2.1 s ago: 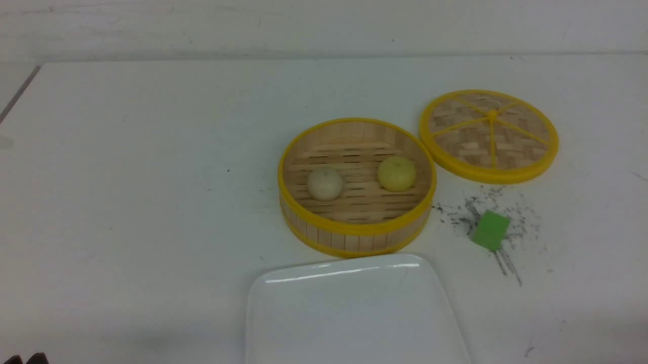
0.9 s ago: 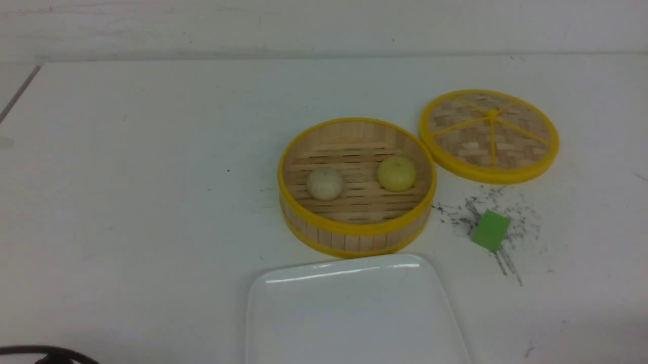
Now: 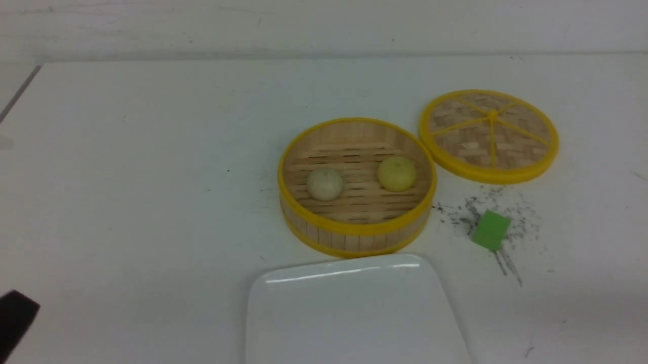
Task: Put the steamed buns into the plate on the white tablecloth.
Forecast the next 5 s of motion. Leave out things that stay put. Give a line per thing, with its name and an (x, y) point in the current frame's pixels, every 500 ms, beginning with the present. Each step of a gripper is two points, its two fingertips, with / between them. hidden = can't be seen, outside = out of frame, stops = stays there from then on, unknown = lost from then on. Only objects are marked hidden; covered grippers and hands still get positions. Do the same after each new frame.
yellow steamed bun: (397, 173) (397, 173) (397, 173) (397, 173) (397, 173) (397, 173) (397, 174) (400, 177) (413, 220) (422, 328) (418, 335)
robot's left gripper: (28, 309)/(28, 309) (117, 324)/(117, 324) (131, 291)/(159, 283) (142, 299)/(174, 290) (144, 290)/(175, 281) (144, 284)/(176, 275) (140, 284)/(171, 276) (137, 284)/(168, 276) (138, 277)/(169, 269) (143, 270)/(174, 262) (143, 266)/(174, 258)
robot's right gripper: outside outside (597, 356)/(603, 357) (486, 323)/(513, 315) (399, 181)/(425, 177) (352, 151)/(377, 146) (374, 157)/(397, 148) (386, 173)/(392, 170) (406, 206)/(408, 205) (388, 319)/(402, 312) (451, 274)/(455, 270)

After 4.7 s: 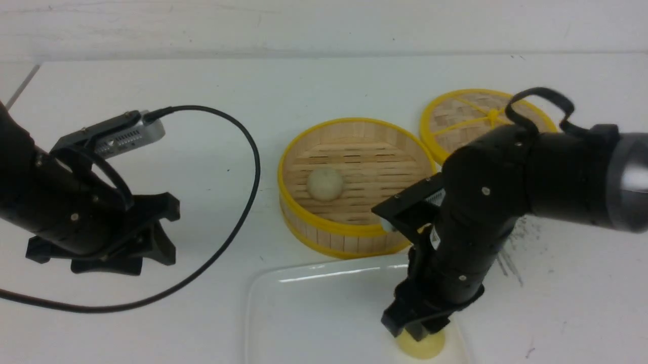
white steamed bun: (325, 184) (325, 184) (325, 184) (324, 184) (322, 176) (332, 152) (330, 246) (332, 324) (346, 338) stops
robot's left gripper: (145, 266)/(175, 257) (146, 276)/(169, 270) (259, 212)/(259, 212) (321, 172)/(350, 174) (322, 187)/(334, 189) (339, 103)/(341, 103) (304, 288)/(308, 289) (317, 300)/(359, 315) (324, 274)/(366, 288) (333, 281)/(333, 281) (335, 279)/(335, 279)
robot's right gripper: (390, 321)/(412, 308) (535, 240)/(535, 240) (639, 322)/(639, 322) outside outside outside outside outside outside outside outside

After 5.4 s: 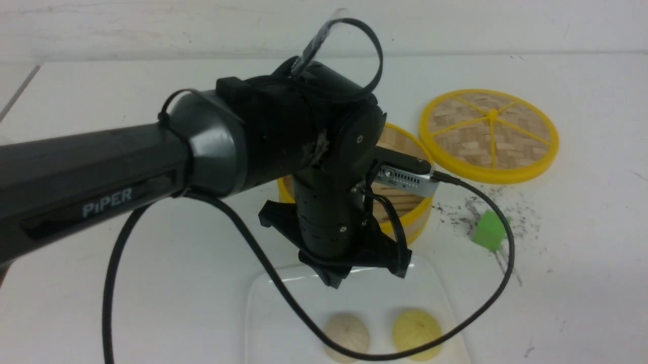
robot's left gripper: (337, 281)/(337, 281) (330, 275)/(332, 275) (327, 269)/(329, 270) (318, 213)/(321, 215) (192, 118)/(197, 119) (27, 204)/(31, 206) (175, 327)/(176, 327) (182, 330)/(184, 331) (121, 315)/(124, 316) outside outside

